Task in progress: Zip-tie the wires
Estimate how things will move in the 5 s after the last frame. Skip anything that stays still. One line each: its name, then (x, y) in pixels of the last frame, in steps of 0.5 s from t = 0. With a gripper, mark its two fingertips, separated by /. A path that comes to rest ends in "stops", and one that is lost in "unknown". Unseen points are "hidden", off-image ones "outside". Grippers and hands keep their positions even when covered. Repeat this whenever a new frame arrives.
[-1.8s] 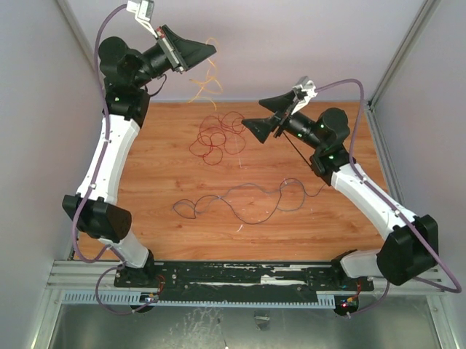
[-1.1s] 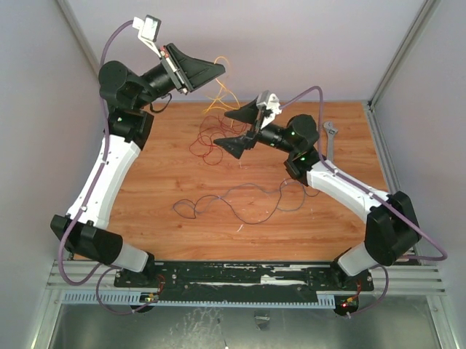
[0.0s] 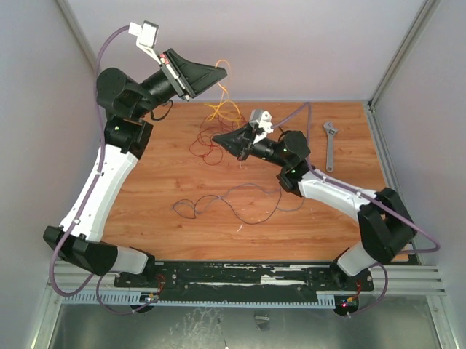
yellow wire: (224, 103) (220, 102) (214, 110) (213, 111) (215, 108) (221, 145) (229, 179) (238, 188) (242, 186) (246, 183) (249, 182)
left gripper: (226, 71)/(227, 73) (221, 75)/(221, 77) (218, 82)/(219, 85) (218, 85)/(219, 87) (216, 82)/(217, 85) (204, 134)/(204, 137) (198, 181)/(197, 186) (212, 194)/(210, 199) (214, 195)/(210, 202) (220, 183)/(212, 191) (232, 168)/(222, 170)
right gripper: (213, 137)/(213, 139) (221, 138)/(216, 148) (222, 136)/(213, 158) (214, 129)/(207, 145) (210, 138)/(209, 140) (240, 165)/(241, 166) (267, 191)/(270, 190) (278, 200)/(281, 199) (284, 201)/(287, 200) stops

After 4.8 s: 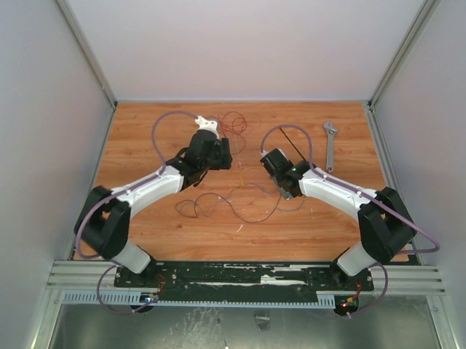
yellow wire: (249, 182) (249, 182) (249, 182) (250, 182) (252, 182) (252, 182) (246, 166) (237, 173) (229, 174) (226, 174) (228, 178)
left gripper: (230, 164)/(221, 167) (236, 176)/(226, 175) (239, 181)/(230, 182) (240, 184)/(235, 185) (241, 182)/(239, 183) (239, 181)/(237, 182) (209, 146)/(208, 149) (168, 174)/(168, 177) (150, 176)/(150, 179) (143, 176)/(143, 179) (147, 184)/(146, 186)
right gripper: (286, 199)/(289, 198) (288, 199)/(290, 198) (289, 200)/(291, 199) (289, 201)/(292, 200) (289, 201)/(292, 200) (289, 201)/(292, 200) (304, 189)/(307, 188) (312, 185)/(315, 185) stops

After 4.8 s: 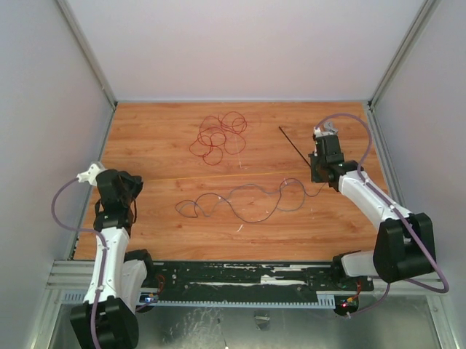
yellow wire: (226, 175) (231, 185) (235, 193) (237, 196) (242, 195) stops
red wire: (221, 137) (221, 137) (221, 137) (221, 137) (221, 137) (221, 137) (221, 137) (221, 137) (221, 135) (228, 101) (233, 102)
left gripper: (142, 180)/(142, 183) (155, 190)/(154, 193) (164, 198)/(163, 200) (168, 200)/(168, 202) (168, 197)/(172, 200) (145, 169)/(168, 178) (144, 153)/(176, 164) (147, 153)/(179, 163) (149, 149)/(182, 161) (156, 108)/(192, 122) (206, 76)/(233, 91)
right gripper: (313, 182)/(316, 182) (311, 187)/(313, 187) (307, 189)/(311, 189) (301, 187)/(317, 185) (297, 182)/(323, 179) (286, 173)/(312, 170) (257, 150)/(278, 147) (244, 144)/(254, 143) (242, 135)/(245, 135) (246, 72)/(247, 73) (243, 63)/(244, 65)

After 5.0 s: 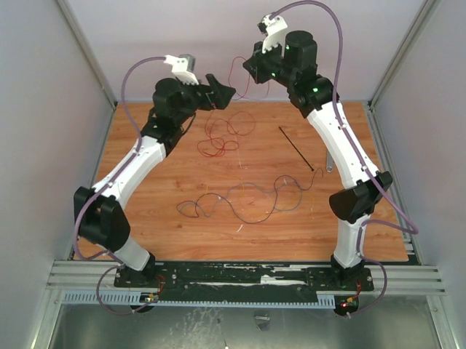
red wire: (233, 103) (232, 110) (236, 111) (230, 108) (206, 102) (191, 98) (189, 98) (179, 94) (184, 91) (195, 118) (212, 151)
red wire: (225, 136) (227, 136) (228, 136) (228, 136) (227, 136) (226, 137) (226, 136) (228, 133) (235, 126) stops
left gripper: (209, 75)/(235, 90) (224, 73)/(242, 89) (225, 78)/(228, 81) (209, 59)/(211, 62) (186, 35)/(188, 39) (171, 21)/(172, 24) (165, 23)/(166, 26) (139, 28)/(140, 32) (129, 54)/(130, 58) (148, 100)/(150, 104) (161, 148)/(162, 151)
right gripper: (243, 64)/(244, 66) (248, 73)/(249, 76) (257, 82)/(258, 84) (258, 96)/(271, 109) (239, 127)/(251, 138) (221, 148)/(232, 159) (215, 151)/(223, 159) (217, 128)/(220, 131) (235, 87)/(237, 89) (257, 122)/(260, 124) (290, 147)/(292, 148)

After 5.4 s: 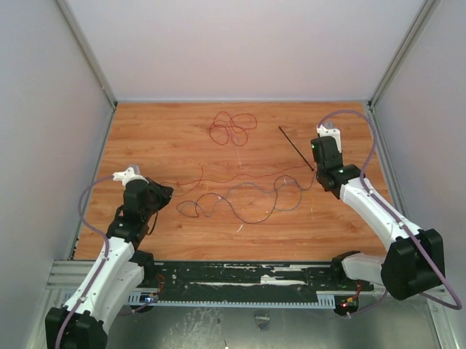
red wire: (226, 180) (232, 186) (237, 188) (243, 188) stops
left gripper: (173, 189)/(173, 192) (174, 199)/(174, 202) (174, 199)/(176, 203) (162, 191)/(179, 201) (157, 187)/(183, 198) (157, 192)/(186, 202) (152, 184)/(179, 196) (153, 157)/(179, 173) (159, 134)/(183, 152) (162, 130)/(187, 148) (165, 131)/(190, 149)
right gripper: (317, 169)/(320, 169) (314, 172)/(317, 172) (312, 173)/(317, 173) (311, 178)/(332, 174) (306, 173)/(344, 169) (292, 160)/(322, 157) (282, 152)/(309, 150) (259, 138)/(282, 136) (238, 133)/(254, 131) (232, 137)/(241, 136) (231, 137)/(235, 137)

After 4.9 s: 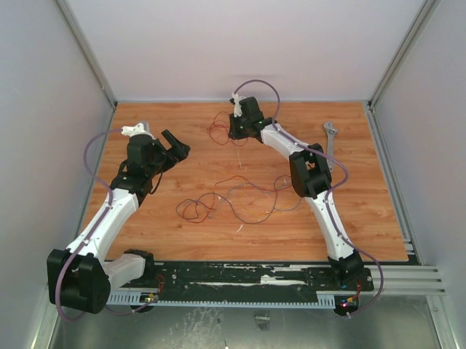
red wire: (233, 128) (233, 124) (237, 109) (238, 98) (235, 100) (238, 115) (223, 118) (190, 126) (185, 129) (181, 132) (179, 133)
left gripper: (165, 131)/(189, 149) (166, 128)/(193, 145) (177, 110)/(201, 121) (192, 93)/(209, 98) (206, 84)/(223, 86) (215, 70)/(219, 73) (197, 51)/(199, 54) (169, 72)/(171, 75) (158, 78)/(159, 81) (150, 84)/(150, 87) (147, 86)/(148, 89)
right gripper: (231, 137)/(235, 137) (234, 128)/(237, 128) (238, 86)/(240, 88) (239, 59)/(240, 61) (238, 65)/(239, 67) (244, 74)/(250, 81) (250, 83)/(265, 98) (248, 132)/(259, 135) (220, 150)/(231, 149) (198, 162)/(209, 160) (190, 162)/(197, 164)

